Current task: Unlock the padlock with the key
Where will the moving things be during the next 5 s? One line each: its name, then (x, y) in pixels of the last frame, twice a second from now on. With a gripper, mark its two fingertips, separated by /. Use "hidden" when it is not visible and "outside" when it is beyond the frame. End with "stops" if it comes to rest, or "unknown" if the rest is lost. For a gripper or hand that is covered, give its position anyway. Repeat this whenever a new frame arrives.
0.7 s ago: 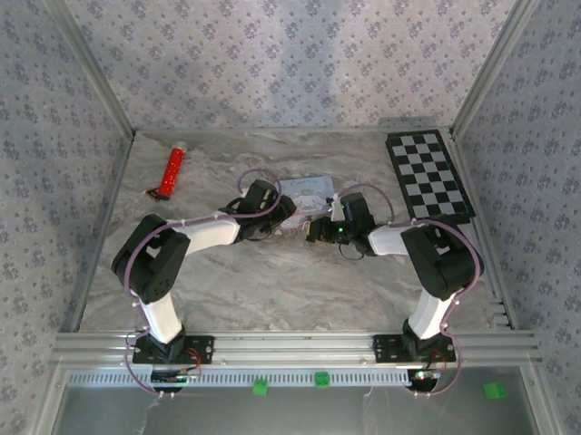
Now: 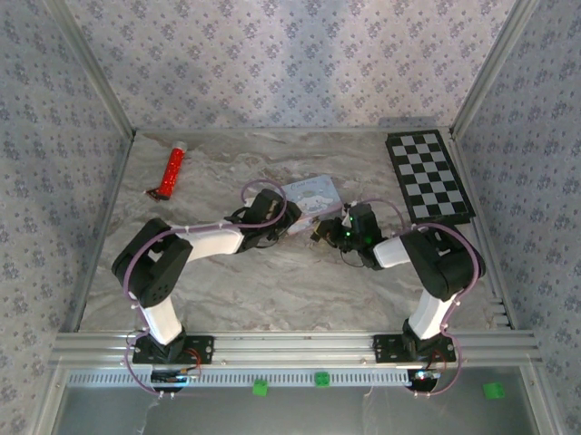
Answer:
light blue tin box: (310, 205) (310, 204) (310, 204) (312, 194) (315, 181) stops
small black padlock with key: (317, 228) (320, 227) (323, 226) (329, 234) (335, 244) (328, 254) (319, 266) (320, 269) stops
robot's left gripper: (285, 225)/(297, 214) (286, 226)/(298, 214) (285, 226)/(297, 214) (283, 218)/(296, 206) (289, 193)/(303, 184) (280, 188)/(297, 182) (246, 222)/(265, 216) (217, 231)/(241, 225) (212, 230)/(237, 224) (208, 229)/(234, 222) (192, 220)/(222, 211)
robot's right gripper: (317, 228)/(318, 229) (319, 225)/(320, 226) (324, 220)/(325, 222) (334, 223)/(335, 224) (335, 235)/(336, 236) (324, 248)/(326, 249) (317, 260)/(318, 260) (318, 265)/(319, 265) (319, 267)/(321, 267) (322, 263)/(330, 264) (337, 217)/(366, 218)

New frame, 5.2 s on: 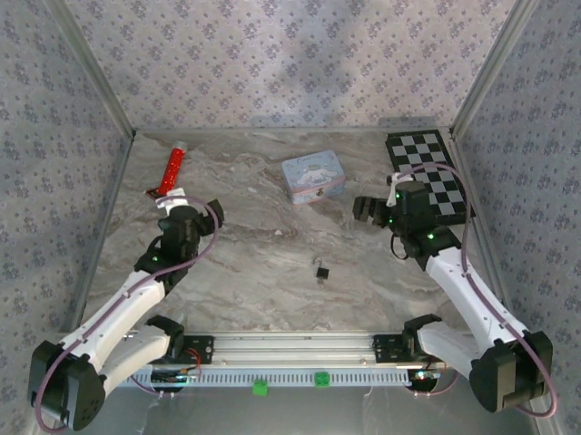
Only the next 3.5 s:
robot's left gripper: (179, 214)/(211, 202) (156, 207)/(190, 200) (158, 211)/(190, 208) (162, 210)/(193, 207) stops
robot's right gripper: (360, 202)/(391, 205) (386, 215)/(419, 219) (387, 215)/(420, 217) (386, 209)/(418, 209) stops

